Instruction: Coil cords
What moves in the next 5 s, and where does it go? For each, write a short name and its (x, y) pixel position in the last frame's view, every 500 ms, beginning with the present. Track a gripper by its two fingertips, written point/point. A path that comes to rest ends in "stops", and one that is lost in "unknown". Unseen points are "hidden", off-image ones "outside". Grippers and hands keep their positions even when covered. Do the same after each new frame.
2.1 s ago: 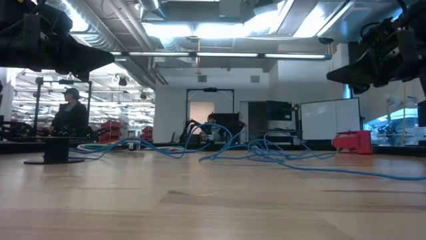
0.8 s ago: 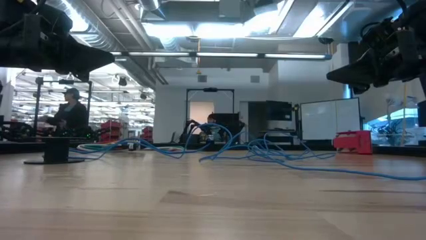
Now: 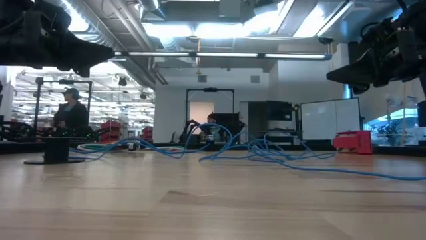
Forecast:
black spool: (55, 151) (55, 151) (55, 151) (55, 151) (55, 151) (55, 151) (55, 151) (55, 151) (57, 151) (66, 151) (75, 151)
robot's left gripper: (114, 56)/(113, 54) (114, 53)/(113, 50) (110, 31)/(108, 28) (118, 37)/(118, 36) (152, 27)/(152, 27) (143, 55)/(143, 55) (126, 46)/(126, 46) (84, 100)/(84, 100) (66, 135)/(66, 135) (105, 122)/(105, 122) (81, 99)/(81, 99)
robot's right gripper: (327, 78)/(327, 79) (327, 78)/(327, 79) (327, 79)/(326, 79) (325, 79)/(325, 80) (325, 72)/(325, 73) (328, 54)/(326, 57) (334, 22)/(325, 35) (308, 22)/(300, 33) (279, 39)/(270, 48) (268, 28)/(257, 35) (267, 22)/(255, 29)

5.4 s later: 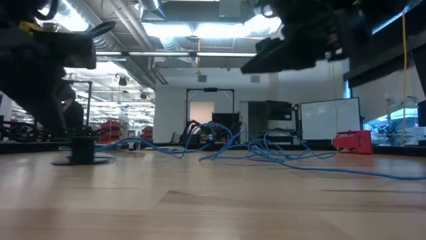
black spool: (82, 151) (109, 151) (109, 151) (109, 151) (124, 141) (142, 129) (207, 85) (270, 56) (288, 54) (280, 57) (289, 37)
blue cord: (248, 149) (250, 150) (250, 150) (250, 150) (250, 150) (252, 150) (255, 149) (260, 148) (262, 147) stops
robot's left gripper: (66, 136)/(66, 136) (121, 136)/(121, 136) (84, 119)/(84, 119) (92, 149)/(92, 149) (108, 141)/(108, 141) (106, 142)/(106, 142) (138, 96)/(138, 96) (186, 67)/(187, 66) (194, 67)/(198, 61) (199, 47)/(201, 41) (192, 63)/(193, 60)
robot's right gripper: (255, 69)/(243, 72) (207, 104)/(198, 98) (150, 125)/(145, 109) (135, 141)/(129, 121) (135, 141)/(130, 125) (150, 122)/(150, 121) (217, 69)/(217, 68) (275, 51)/(275, 51) (293, 50)/(293, 50) (282, 53)/(282, 53) (289, 35)/(289, 35)

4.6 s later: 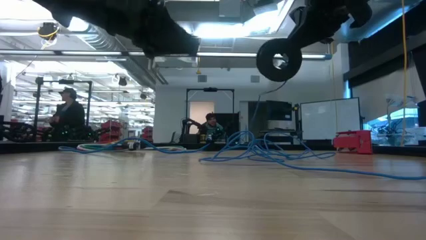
black spool: (279, 60) (292, 31) (282, 28) (272, 25) (264, 23) (263, 23) (262, 22) (261, 22) (258, 21) (255, 53) (249, 70)
robot's left gripper: (197, 51)/(199, 47) (193, 62)/(194, 59) (204, 70)/(205, 69) (213, 73)/(216, 73) (247, 83)/(251, 85) (238, 75)/(242, 78) (237, 83)/(240, 86) (242, 78)/(245, 80) (239, 85)/(240, 85) (219, 60)/(219, 60) (230, 35)/(230, 35)
robot's right gripper: (281, 52)/(281, 52) (295, 26)/(295, 26) (304, 32)/(304, 32) (287, 28)/(287, 28) (270, 31)/(270, 31) (272, 23)/(272, 23) (269, 26)/(269, 26) (268, 22)/(268, 22) (265, 25)/(265, 25) (269, 63)/(269, 63) (260, 78)/(260, 78)

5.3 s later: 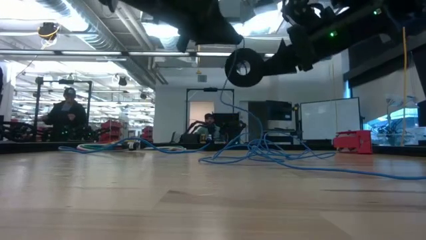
black spool: (244, 67) (243, 64) (241, 62) (241, 60) (243, 66) (238, 57) (239, 57) (240, 58) (240, 58) (236, 45) (232, 40)
robot's left gripper: (240, 39)/(240, 39) (252, 38)/(253, 37) (249, 39)/(257, 32) (242, 39)/(247, 37) (246, 10)/(253, 6) (264, 59)/(270, 56) (222, 52)/(227, 51) (202, 75)/(207, 76) (205, 74)/(210, 76) (215, 61)/(222, 59) (192, 58)/(199, 58)
robot's right gripper: (254, 74)/(254, 74) (252, 72)/(252, 72) (252, 69)/(252, 69) (251, 69)/(251, 69) (252, 73)/(252, 73) (249, 63)/(249, 64) (249, 64)/(249, 64) (249, 63)/(249, 63) (250, 67)/(250, 67) (249, 62)/(249, 62) (241, 45)/(241, 45)

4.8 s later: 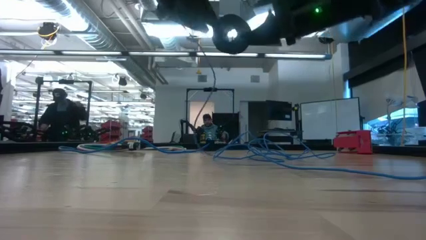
black spool: (232, 34) (234, 50) (234, 53) (234, 54) (232, 49) (227, 45) (221, 45) (220, 46) (221, 50) (227, 47) (232, 43)
blue cord: (255, 140) (254, 142) (256, 149) stops
robot's left gripper: (207, 33)/(215, 28) (189, 55)/(196, 54) (189, 51)/(196, 49) (198, 52)/(203, 53) (209, 44)/(213, 43) (217, 33)/(221, 30) (222, 35)/(224, 34) (221, 37)/(221, 37) (222, 37)/(222, 37) (238, 17)/(238, 17) (238, 15)/(238, 15)
robot's right gripper: (241, 43)/(241, 43) (243, 56)/(243, 56) (244, 58)/(244, 58) (244, 61)/(244, 61) (241, 56)/(241, 56) (237, 50)/(237, 50) (228, 50)/(228, 50) (228, 48)/(228, 48) (244, 23)/(243, 28) (245, 18)/(242, 24) (238, 29)/(238, 29)

